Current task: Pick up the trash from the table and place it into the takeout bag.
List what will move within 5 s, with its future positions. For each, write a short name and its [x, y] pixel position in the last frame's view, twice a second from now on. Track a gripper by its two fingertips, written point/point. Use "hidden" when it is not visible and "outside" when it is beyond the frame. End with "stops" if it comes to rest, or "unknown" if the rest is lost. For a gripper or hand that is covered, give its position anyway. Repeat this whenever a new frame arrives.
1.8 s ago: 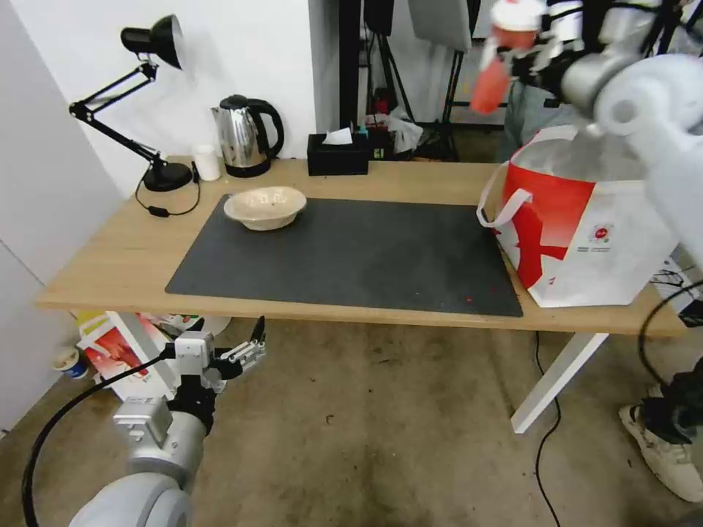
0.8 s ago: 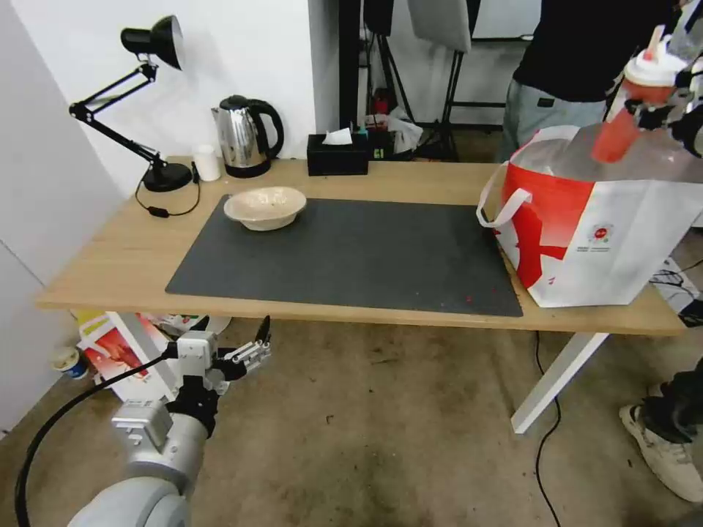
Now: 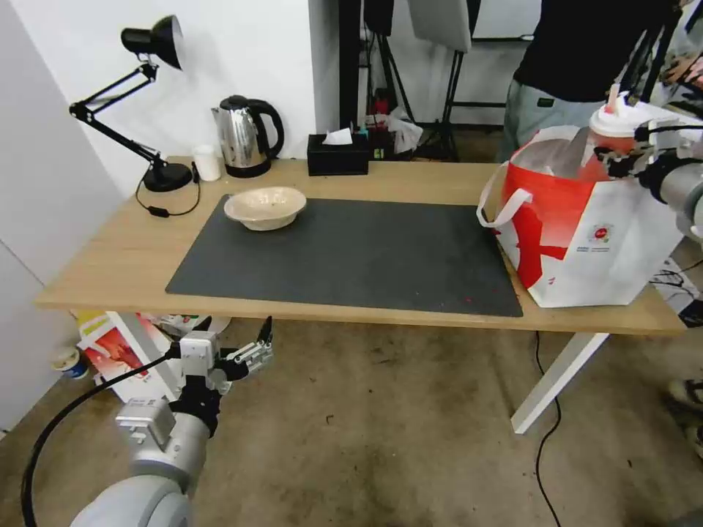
red drink cup with white lid: [604, 153] [580, 171] hidden hidden hidden hidden hidden hidden hidden hidden hidden
robot's right gripper: [604, 148]/[597, 149] [623, 143]/[582, 150] [627, 143]/[567, 152] [630, 130]/[568, 139] [641, 60]/[573, 57] [583, 133]/[518, 129] [556, 247]/[483, 244] [556, 297]/[483, 288] [536, 321]/[465, 316] [523, 332]/[454, 332] [521, 331]/[453, 331]

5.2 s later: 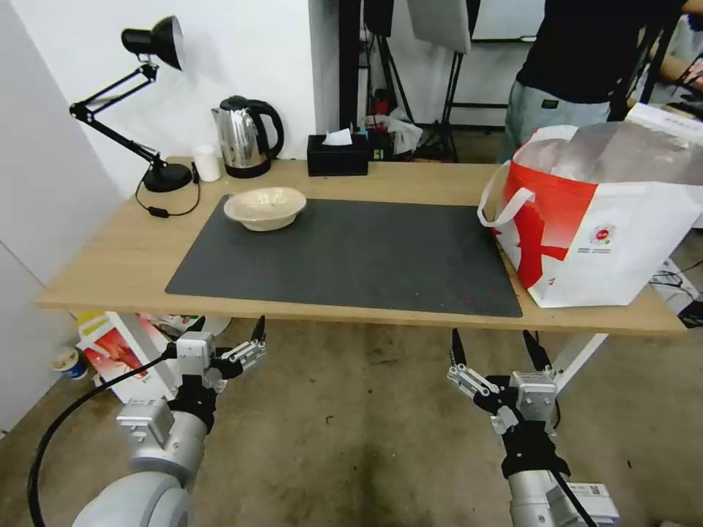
robot's left gripper: [206, 320]/[263, 319] [206, 320]/[262, 319] [205, 320]/[262, 319] [204, 318]/[261, 317] [192, 307]/[250, 304] [161, 285]/[214, 269] [172, 267]/[207, 237] [190, 261]/[216, 224] [192, 252]/[213, 214] [200, 235]/[218, 196] [204, 231]/[220, 193]

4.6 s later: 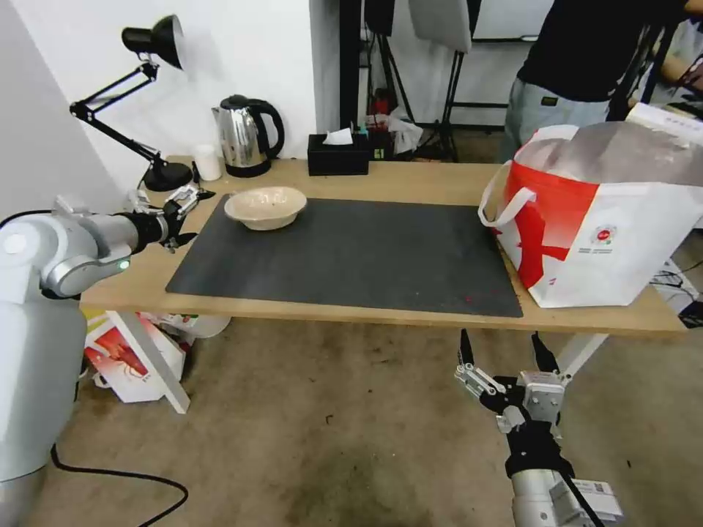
robot's left gripper: [199, 234]/[216, 195] [207, 230]/[224, 192] [225, 224]/[242, 187] [229, 226]/[245, 190] [231, 228]/[247, 193] [235, 225]/[251, 190] [238, 225]/[253, 191] [235, 225]/[249, 191] [237, 228]/[251, 195] [232, 236]/[244, 203] [237, 236]/[249, 203]

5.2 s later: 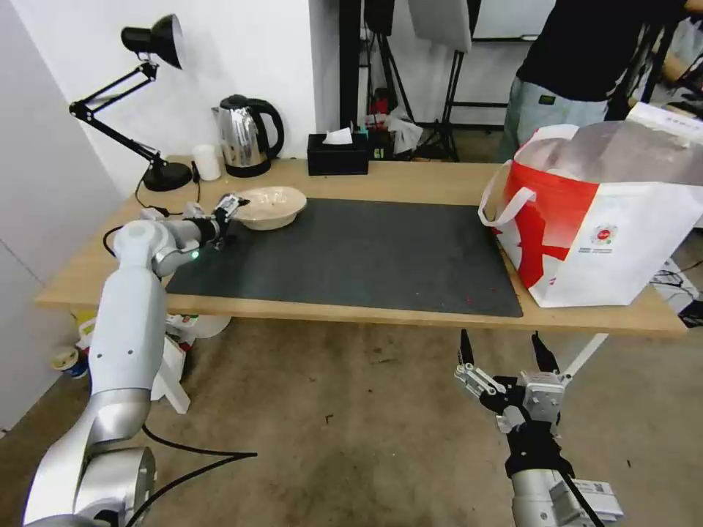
beige disposable bowl: [265, 207] [265, 207] [266, 207] [269, 206] [272, 202] [271, 198] [269, 193] [270, 183] [280, 150] [289, 117] [326, 95]
robot's left gripper: [239, 236]/[251, 202] [246, 229]/[256, 195] [253, 226]/[264, 193] [254, 224]/[263, 192] [260, 218]/[266, 196] [261, 209]/[263, 205] [258, 210]/[258, 209] [246, 202]/[247, 201] [236, 179]/[236, 179] [251, 128]/[251, 128] [295, 112]/[295, 112]

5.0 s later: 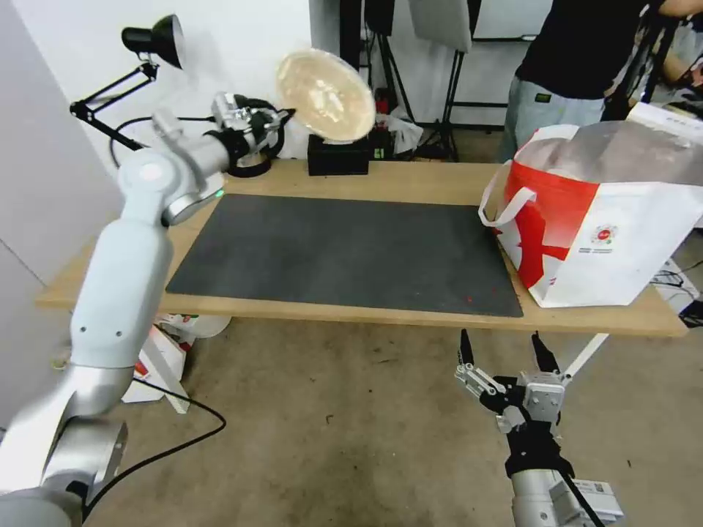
beige disposable bowl: [326, 95] [393, 82] [459, 67] [515, 49] [565, 63] [574, 87] [582, 105] [578, 122] [572, 137] [564, 143] [571, 146]
robot's left gripper: [295, 112]/[295, 112] [363, 99]/[363, 99] [422, 83]/[422, 83] [475, 65]/[475, 64] [521, 79]/[521, 79] [529, 105]/[530, 105] [535, 119]/[535, 119] [532, 134]/[532, 134] [524, 150]/[524, 150] [515, 154]/[515, 154] [524, 158]/[524, 158]

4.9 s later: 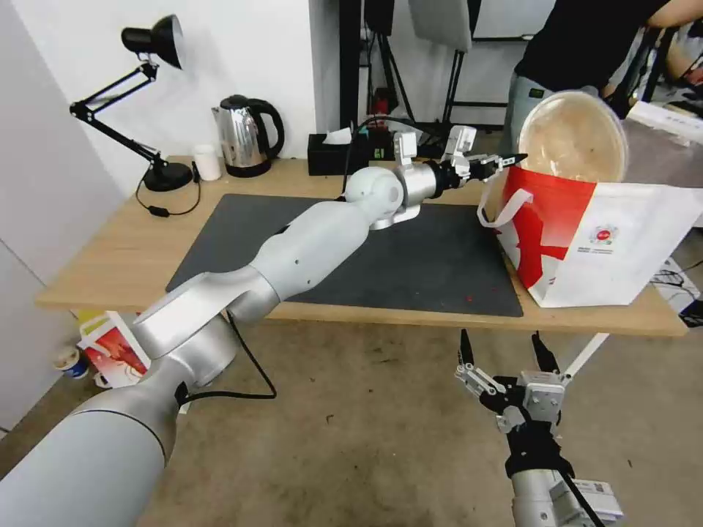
robot's left gripper: [524, 157]/[524, 157] [513, 160]/[528, 162] [489, 159]/[523, 163] [487, 154]/[522, 162] [466, 128]/[500, 135] [398, 101]/[429, 110] [266, 127]/[299, 143] [170, 176]/[220, 196] [131, 226]/[195, 234] [189, 286]/[246, 289] [202, 310]/[258, 313]

